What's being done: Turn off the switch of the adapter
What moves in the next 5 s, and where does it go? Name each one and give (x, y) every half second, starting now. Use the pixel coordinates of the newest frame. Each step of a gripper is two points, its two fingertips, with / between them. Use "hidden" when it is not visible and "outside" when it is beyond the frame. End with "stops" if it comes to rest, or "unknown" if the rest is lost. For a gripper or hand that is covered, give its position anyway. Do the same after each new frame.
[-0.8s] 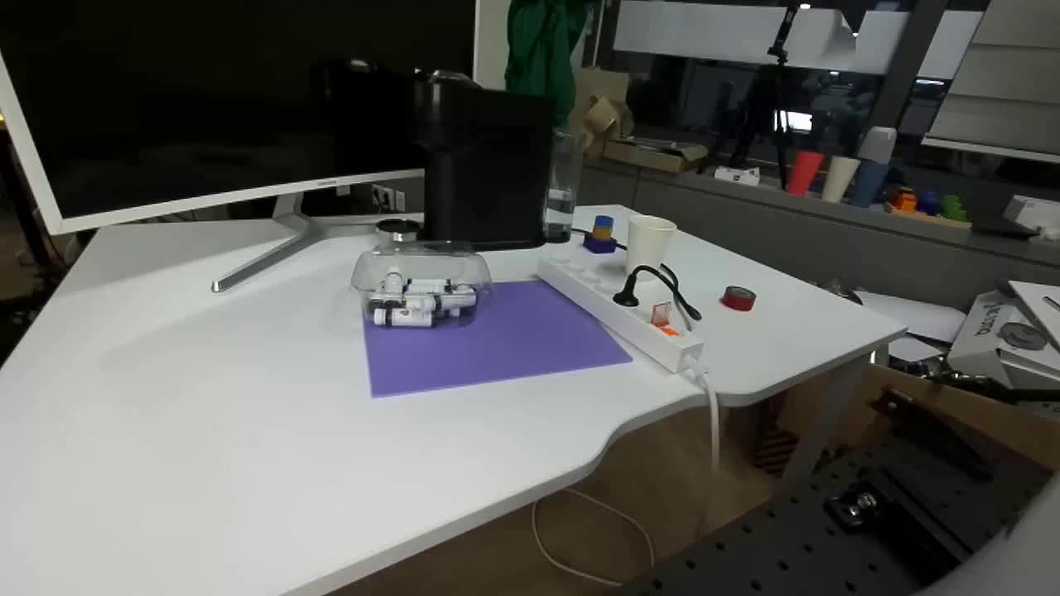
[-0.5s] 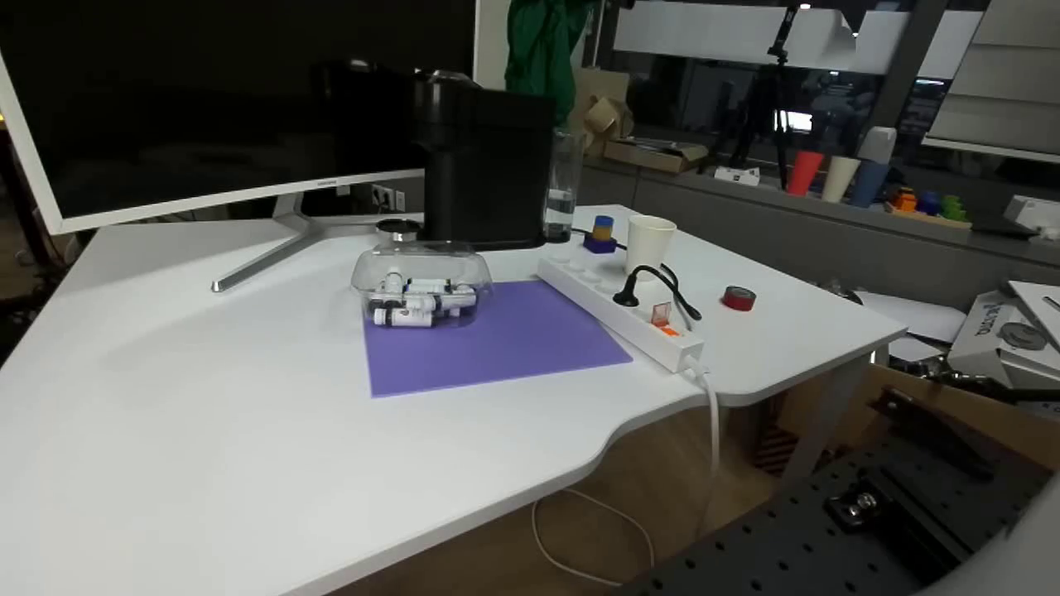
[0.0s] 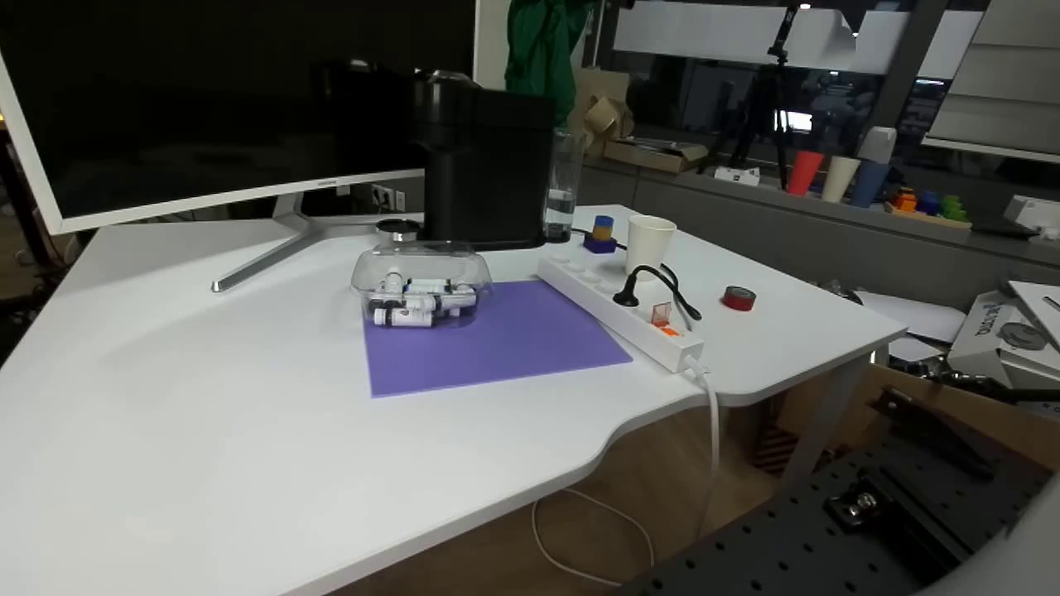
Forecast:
black robot gripper: outside (672, 33)/(729, 2) (647, 127)/(696, 125) (659, 197)/(693, 202) (687, 255)/(700, 259) (701, 276)/(710, 279) (707, 292)/(715, 295) (693, 312)/(701, 315) (681, 314)/(689, 317) (670, 319)/(678, 322) (662, 326)/(670, 328)

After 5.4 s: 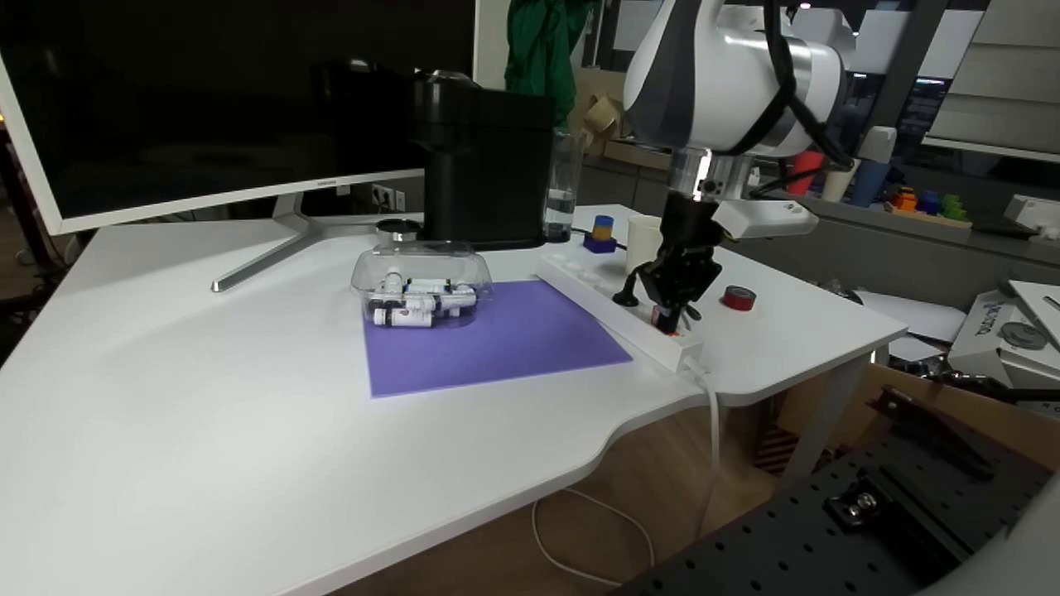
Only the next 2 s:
black robot gripper: (661, 331)/(669, 333) (665, 329)/(673, 331) (667, 326)/(676, 328) (682, 260)/(701, 262) (694, 185)/(739, 187)

